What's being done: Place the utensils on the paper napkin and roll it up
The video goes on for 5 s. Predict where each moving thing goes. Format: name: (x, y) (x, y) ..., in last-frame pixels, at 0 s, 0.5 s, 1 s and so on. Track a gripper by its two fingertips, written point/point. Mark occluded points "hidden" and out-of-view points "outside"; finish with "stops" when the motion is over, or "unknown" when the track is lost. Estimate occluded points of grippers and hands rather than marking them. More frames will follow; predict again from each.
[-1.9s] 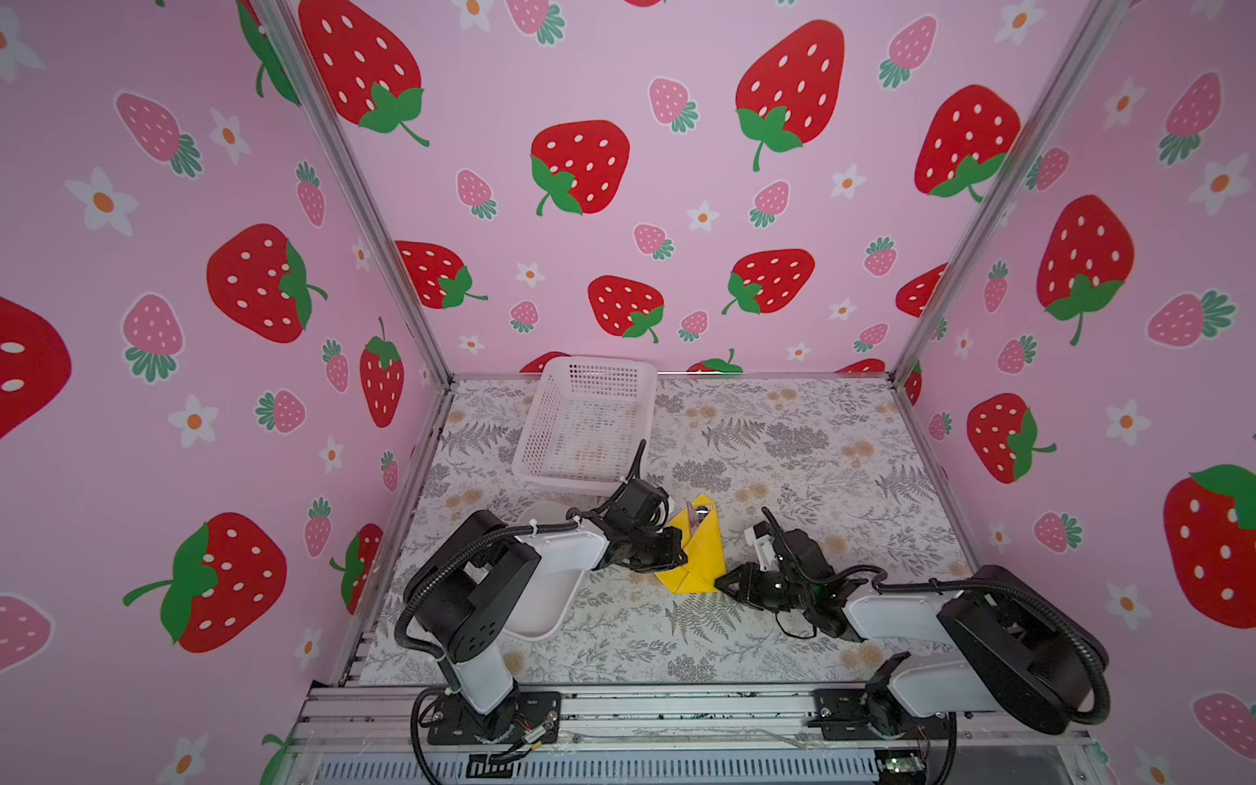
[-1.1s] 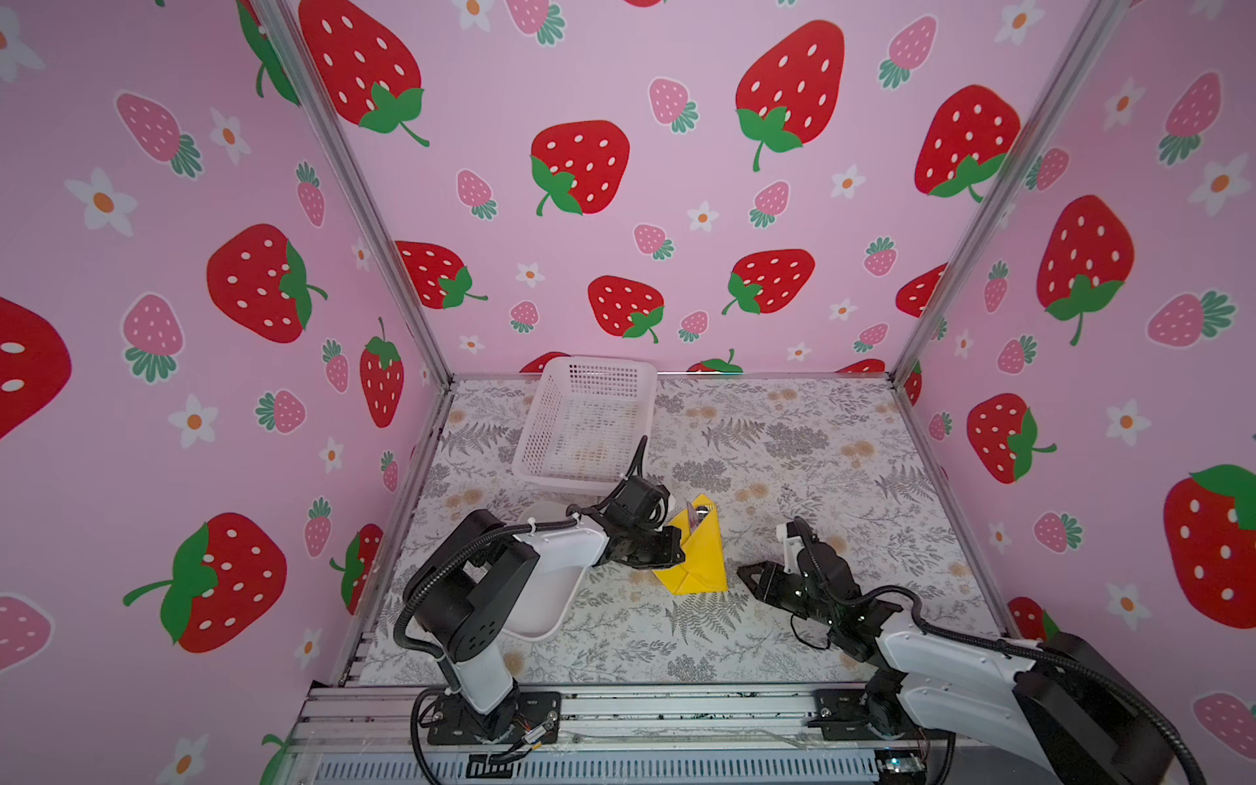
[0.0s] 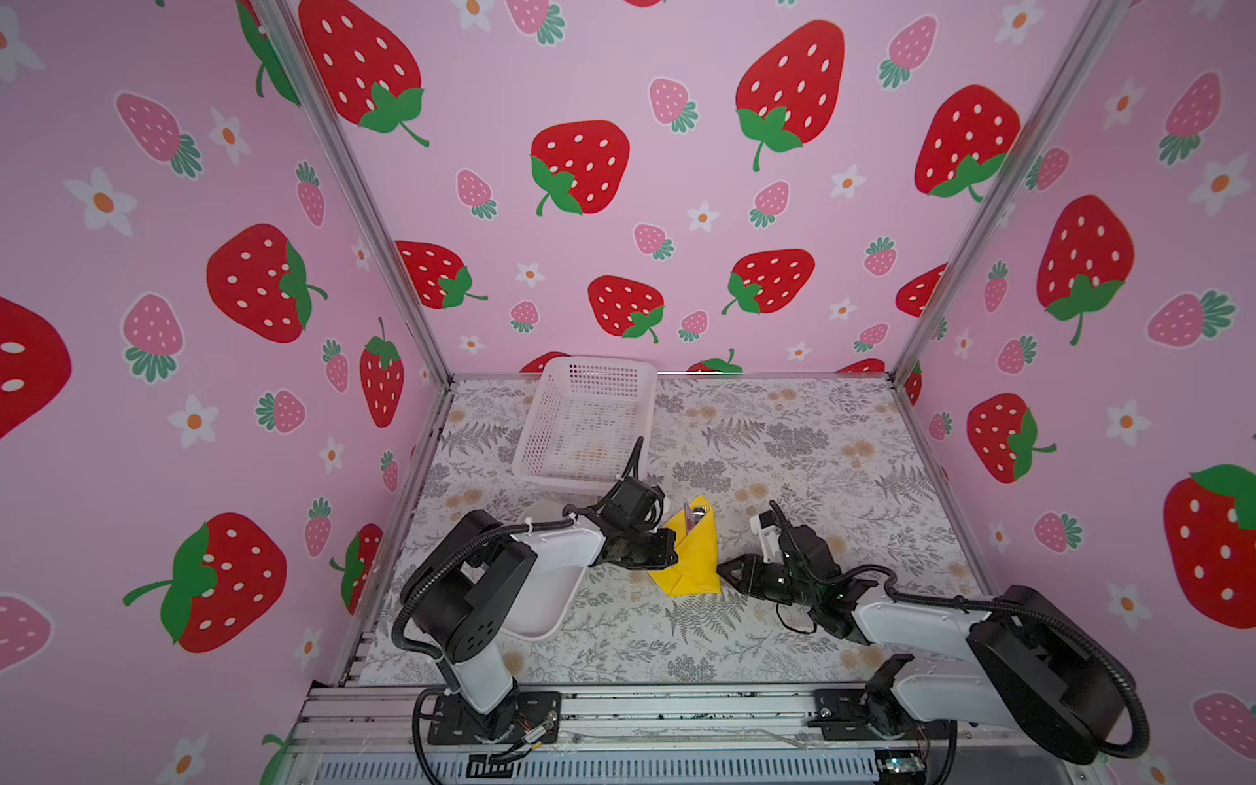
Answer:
robot's left gripper: (675, 557)/(675, 557) (673, 558)/(673, 558) (673, 559)/(673, 559) (673, 559)/(673, 559) (673, 560)/(673, 560) (673, 560)/(673, 560) (672, 561)/(672, 561) (672, 562)/(672, 562) (672, 562)/(672, 562) (672, 560)/(672, 560) (650, 553)/(663, 552)
robot's right gripper: (715, 568)/(720, 570) (707, 571)/(711, 573) (701, 579)/(704, 580) (700, 578)/(703, 579) (693, 588)/(696, 589) (699, 576)/(703, 577) (702, 582)/(705, 583) (696, 572)/(699, 573) (686, 578)/(690, 579) stops

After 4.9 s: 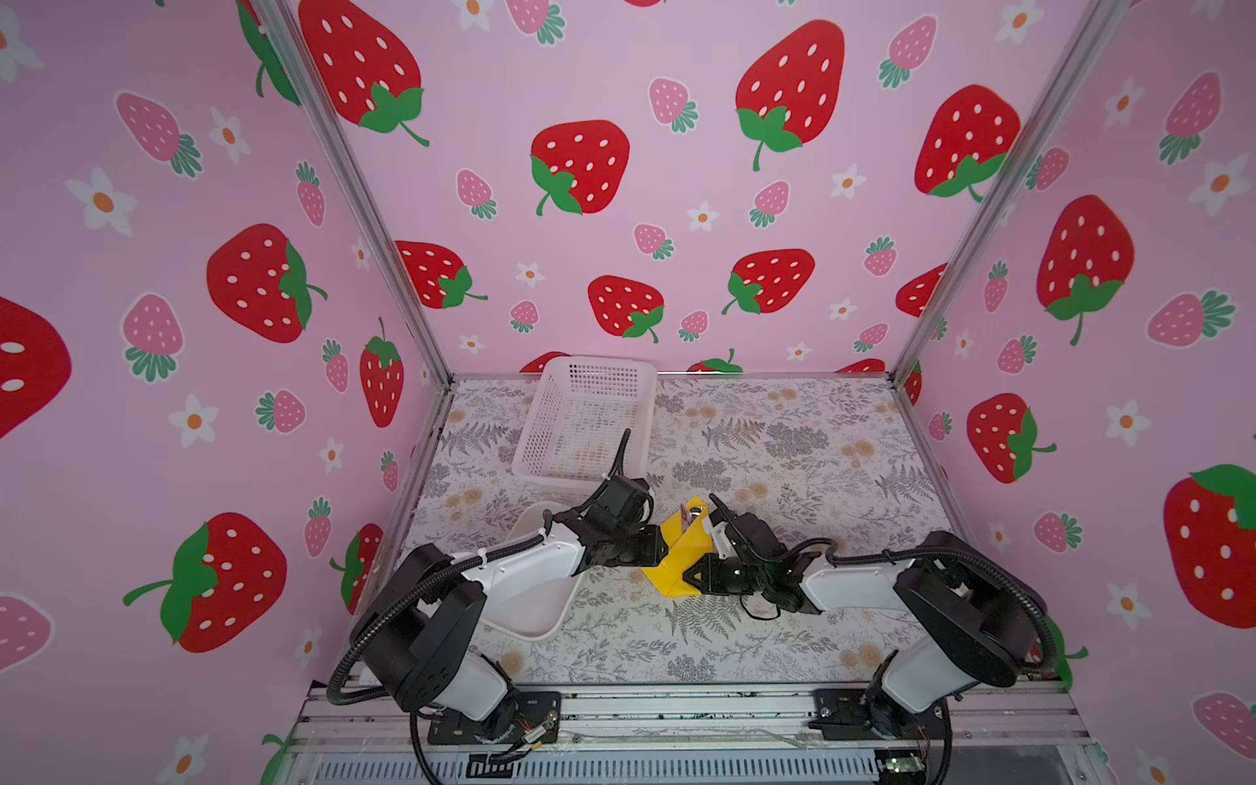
robot's left gripper: (654, 550)/(667, 549) (632, 566)/(647, 563) (635, 564)/(649, 561) (643, 560)/(645, 559) (656, 553)/(656, 553) (681, 545)/(681, 545) (690, 544)/(690, 544) (693, 541)/(693, 541) (706, 538)/(706, 538) stops

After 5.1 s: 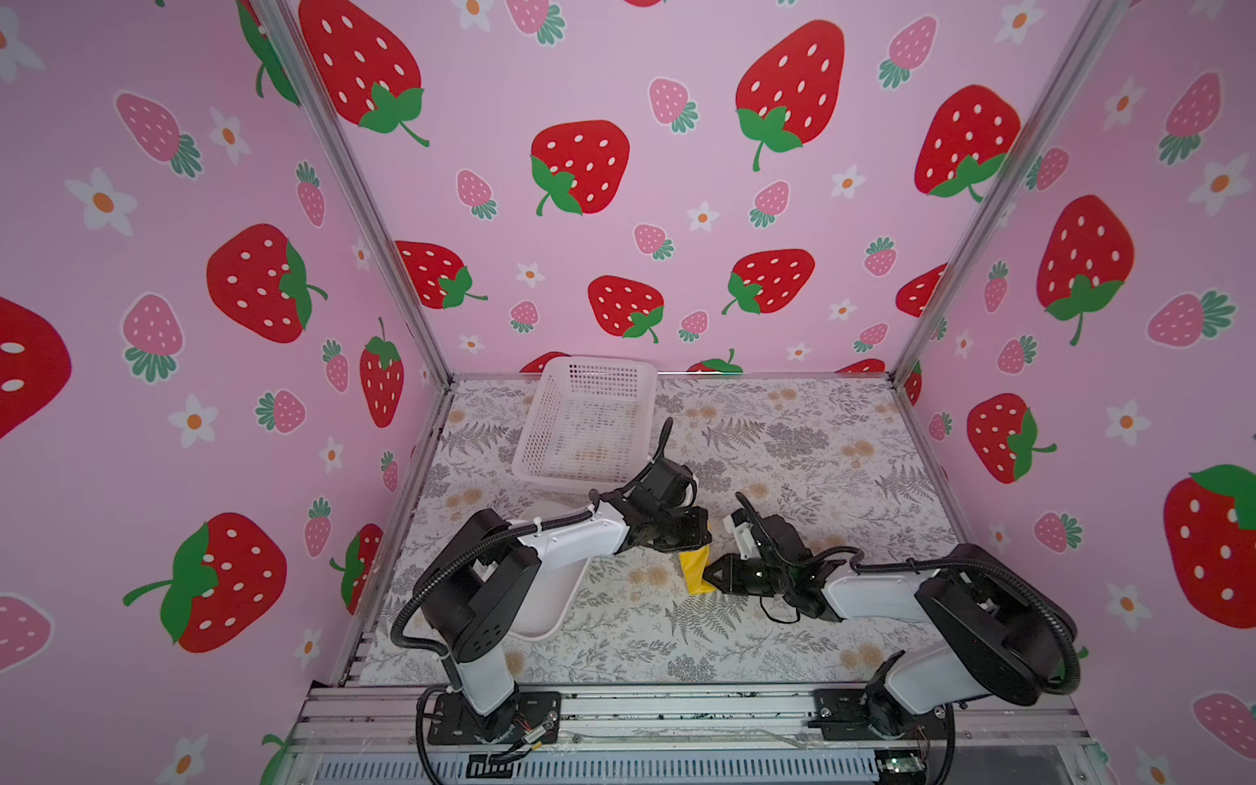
robot's right gripper: (700, 572)/(703, 573) (699, 573)/(703, 573) (699, 573)/(703, 574) (699, 573)/(703, 574) (711, 570)/(715, 571) (714, 562)/(731, 567) (695, 564)/(715, 569) stops

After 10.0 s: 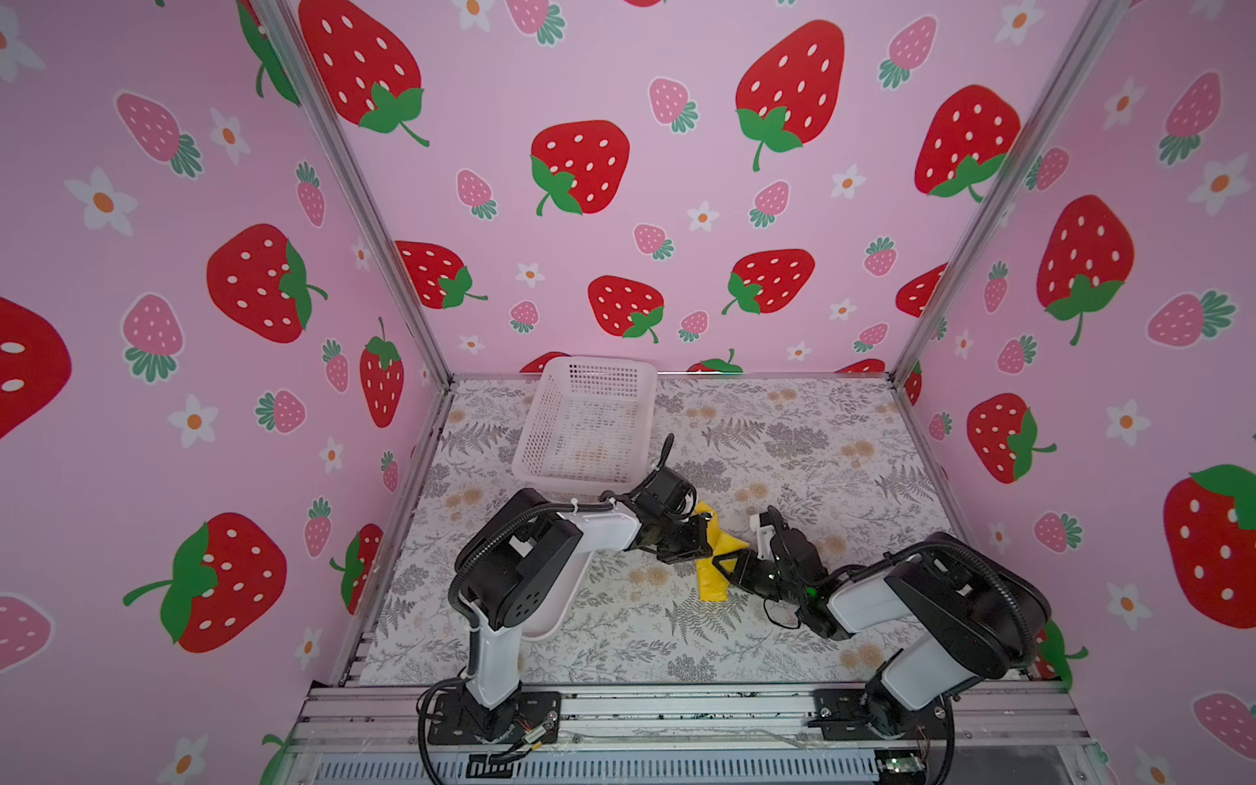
robot's left gripper: (710, 550)/(710, 550) (711, 550)/(711, 550) (711, 550)/(711, 550) (710, 550)/(712, 549) (708, 548)/(711, 547) (709, 551)/(710, 551) (709, 551)/(709, 551) (708, 535)/(712, 534) (701, 525)/(703, 524) (696, 524)/(698, 523) (697, 513)/(699, 512)

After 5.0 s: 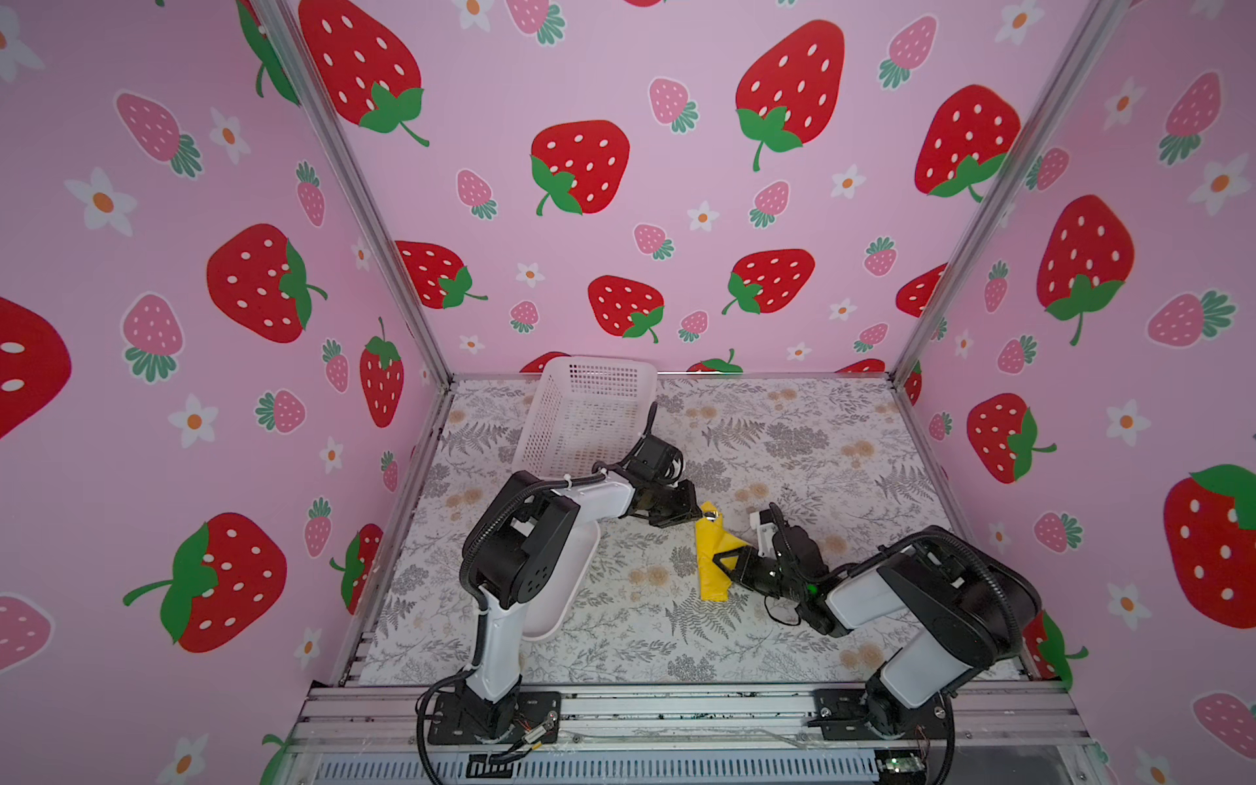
robot's left gripper: (697, 513)/(699, 512) (696, 515)/(699, 513) (698, 546)/(700, 545) (703, 570)/(705, 569) (699, 578)/(701, 577) (711, 594)/(713, 594) (715, 595)/(716, 595) (723, 590)/(725, 590) stops

